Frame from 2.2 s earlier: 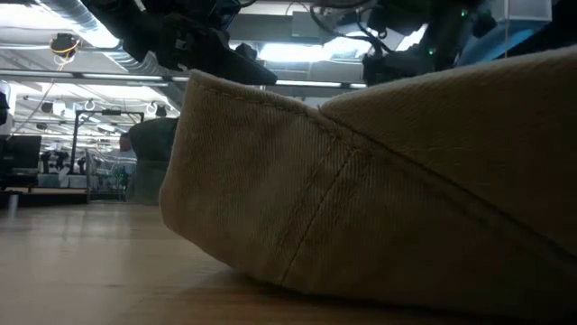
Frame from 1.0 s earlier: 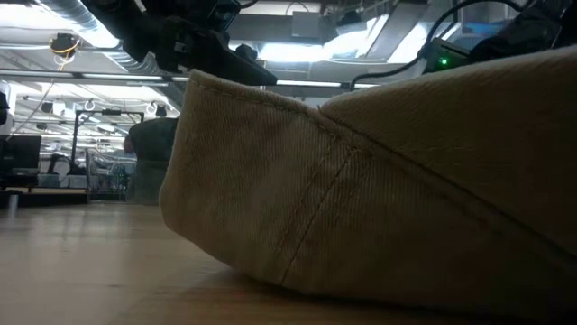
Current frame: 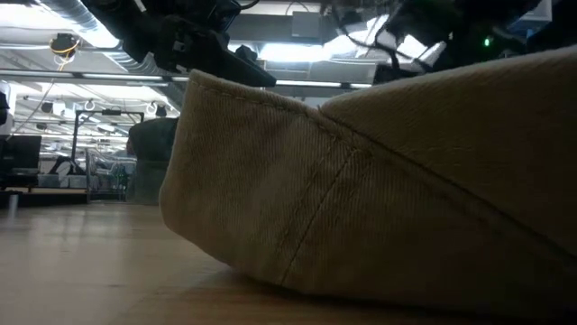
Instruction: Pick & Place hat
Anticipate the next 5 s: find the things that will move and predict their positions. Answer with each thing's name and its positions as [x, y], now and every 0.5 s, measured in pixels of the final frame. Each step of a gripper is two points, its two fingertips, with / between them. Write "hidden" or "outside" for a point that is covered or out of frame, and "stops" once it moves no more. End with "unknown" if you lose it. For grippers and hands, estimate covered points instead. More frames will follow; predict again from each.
dark green cap: hidden [305, 144] [300, 136] [297, 132] [294, 130] [290, 128] [283, 126] [226, 95] [192, 98] [180, 119] [181, 132]
robot's left gripper: [274, 82]/[263, 79] [286, 73]/[286, 66] [300, 69]/[301, 58] [308, 77]/[310, 65] [309, 75]/[310, 67] [309, 73]/[309, 71] [296, 79]/[296, 78] [247, 33]/[246, 33] [213, 56]/[212, 56] [204, 63]/[204, 63] [204, 92]/[205, 93]
robot's right gripper: [378, 159]/[378, 159] [354, 108]/[354, 108] [343, 94]/[343, 94] [340, 88]/[340, 88] [335, 82]/[335, 82] [334, 83]/[334, 81] [340, 82]/[341, 72] [352, 82]/[352, 75] [353, 91]/[354, 84] stops

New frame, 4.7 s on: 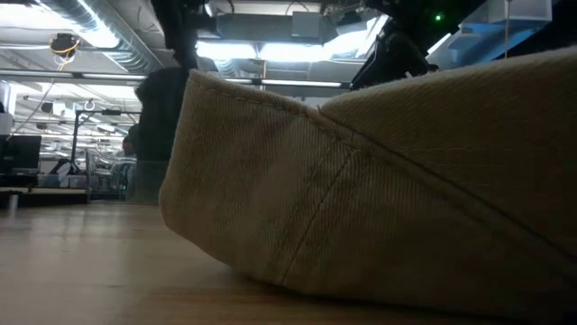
dark green cap: [179, 125] [183, 136] [180, 148] stops
tan cap: [389, 188] [389, 188] [389, 188] [389, 188] [389, 188] [389, 188] [389, 188] [389, 188] [389, 188] [389, 188] [407, 178]
robot's left gripper: [198, 81]/[198, 81] [205, 95]/[205, 95] [205, 111]/[205, 111] [203, 111]/[204, 112] [196, 105]/[198, 111] [195, 99]/[199, 106] [232, 71]/[233, 69] [266, 45]/[256, 33] [287, 73]/[268, 55] [288, 96]/[272, 80] [276, 98]/[260, 82]
robot's right gripper: [352, 91]/[354, 84] [352, 91]/[354, 84] [353, 91]/[354, 85] [353, 91]/[354, 85] [355, 94]/[357, 88] [355, 94]/[357, 88] [359, 100]/[360, 94] [374, 86]/[365, 97] [425, 77]/[422, 107] [446, 129]/[450, 161] [454, 170]/[460, 203]

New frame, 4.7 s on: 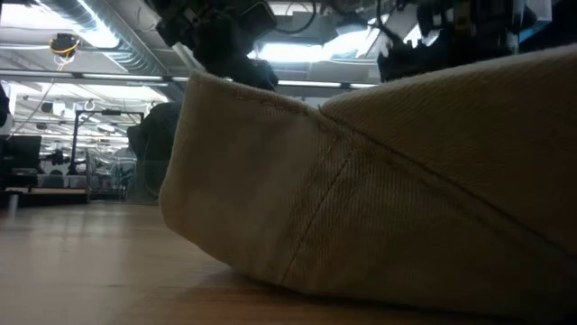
tan cap: [389, 188] [423, 169] [457, 151] [490, 133] [493, 167] [479, 160] [425, 122] [400, 122] [380, 135] [383, 135] [400, 148]
robot's left gripper: [276, 99]/[260, 82] [276, 102]/[261, 88] [273, 105]/[258, 90] [274, 104]/[258, 90] [274, 104]/[258, 90] [322, 84]/[311, 71] [367, 130]/[368, 118] [355, 143]/[362, 139] [357, 142]/[364, 139] [360, 126]/[366, 126] [365, 116]/[369, 119]
robot's right gripper: [447, 150]/[453, 179] [452, 176]/[453, 195] [452, 115]/[453, 116] [468, 81]/[468, 81] [467, 130]/[467, 129] [465, 116]/[465, 115] [401, 68]/[401, 68] [386, 50]/[386, 52] [369, 71]/[368, 74] [378, 72]/[377, 78] [384, 76]/[382, 83]

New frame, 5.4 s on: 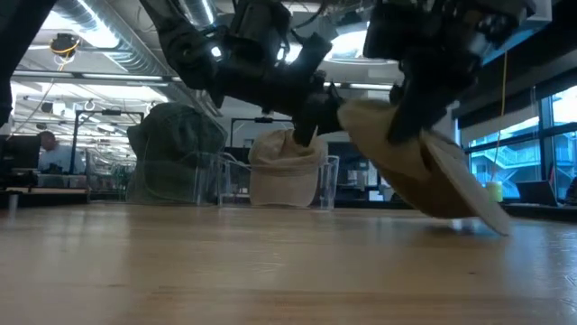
tan cap: [421, 166] [410, 178] [399, 189] [401, 193] [419, 200] [424, 205] [422, 205] [422, 205] [425, 209] [405, 203] [357, 169]
robot's left gripper: [370, 117]/[371, 121] [329, 173]/[329, 177] [308, 197]/[307, 202] [321, 190]/[320, 195] [327, 174]/[327, 179] [313, 149]/[315, 151] [252, 113]/[255, 111] [241, 111]/[243, 108] [237, 116]/[238, 114] [237, 116]/[238, 114] [227, 83]/[229, 82]
robot's right gripper: [390, 136]/[386, 143] [398, 148]/[392, 157] [395, 123]/[383, 146] [412, 156]/[411, 159] [454, 187]/[447, 198] [431, 150]/[421, 167] [358, 75]/[340, 87] [317, 145]/[295, 151] [321, 213]/[294, 218] [307, 219]/[303, 220] [313, 105]/[312, 106]

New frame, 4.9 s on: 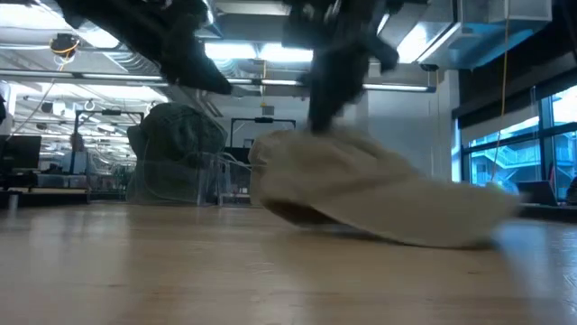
tan cap: [375, 190] [303, 101] [297, 93] [294, 133] [292, 155] [296, 158] stops
robot's left gripper: [231, 93]/[233, 92] [220, 76]/[222, 75] [216, 83]/[218, 82] [211, 90]/[213, 90] [210, 91]/[212, 91] [210, 91]/[211, 91] [196, 107]/[196, 106] [109, 126]/[99, 121] outside outside outside
robot's right gripper: [317, 133]/[314, 134] [310, 39]/[311, 39] [303, 42]/[304, 41] [293, 90]/[294, 90] [295, 108]/[298, 106] [310, 87]/[317, 79] [328, 55]/[333, 54] [348, 61]/[354, 61] [342, 51]/[348, 52] stops

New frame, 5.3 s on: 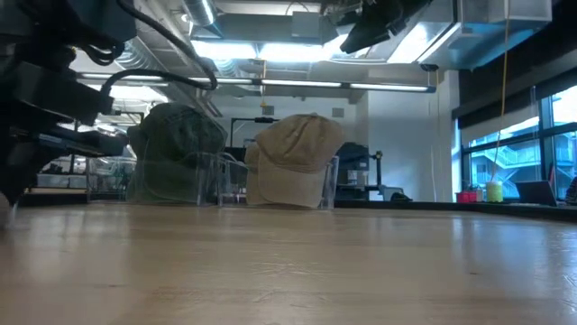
tan cap: [2, 210] [121, 183] [240, 156] [311, 139] [308, 142] [307, 144] [305, 147] [316, 149] [323, 102] [318, 107] [310, 125]
robot's left gripper: outside [163, 165]/[163, 165] [273, 81]/[273, 81] [282, 75]/[282, 75] [279, 77]/[279, 77] [279, 77]/[279, 77] [279, 77]/[279, 77] [267, 72]/[267, 72] [224, 51]/[226, 51] [218, 76]/[220, 76] [213, 84]/[214, 85]
robot's right gripper: [342, 50]/[347, 53] [346, 29]/[343, 46] [341, 43]/[342, 59] [311, 65]/[313, 79] [300, 49]/[302, 64] [295, 73]/[298, 81] [305, 78]/[305, 80] [311, 82]/[311, 83] [319, 53]/[319, 54] [318, 6]/[318, 7] [303, 67]/[303, 66]

